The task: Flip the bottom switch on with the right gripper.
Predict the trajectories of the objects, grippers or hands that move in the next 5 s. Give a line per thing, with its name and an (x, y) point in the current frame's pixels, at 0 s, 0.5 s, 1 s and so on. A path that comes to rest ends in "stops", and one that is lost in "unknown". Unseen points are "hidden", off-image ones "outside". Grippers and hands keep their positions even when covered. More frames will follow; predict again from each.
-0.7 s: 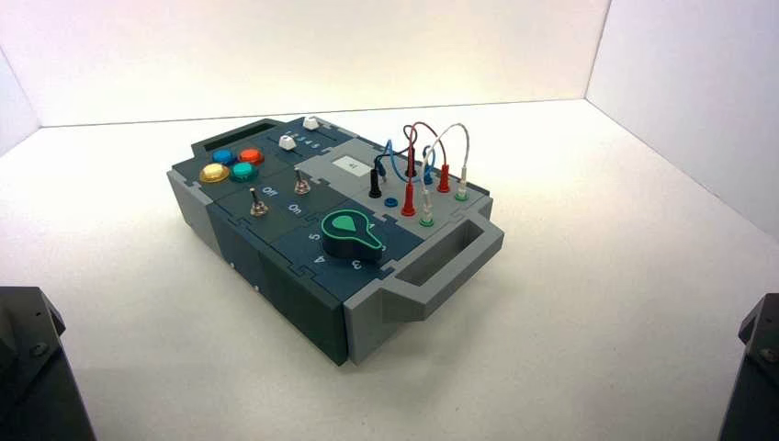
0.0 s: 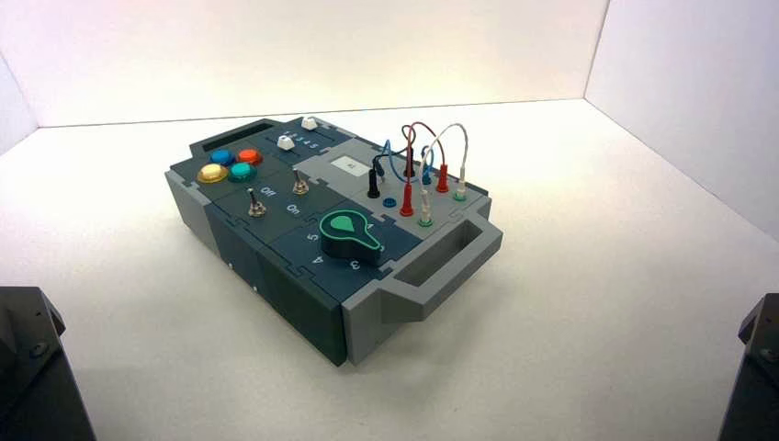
robot's left gripper: outside outside outside (562, 65) (551, 113) (543, 112) (542, 115) (542, 115) (530, 100) (528, 99) (522, 112)
robot's right gripper: outside outside outside (232, 16) (204, 79) (208, 110) (209, 135) (256, 116) (249, 119) (252, 127) (245, 143)

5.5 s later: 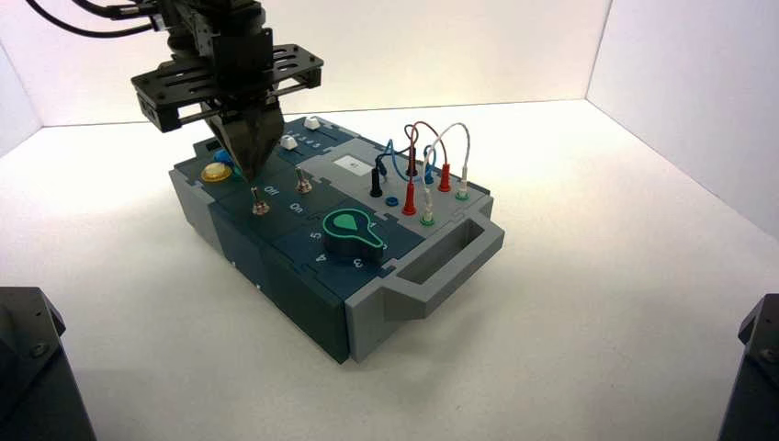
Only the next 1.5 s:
robot's right gripper: (232, 144) (229, 158) (242, 165) (227, 165)

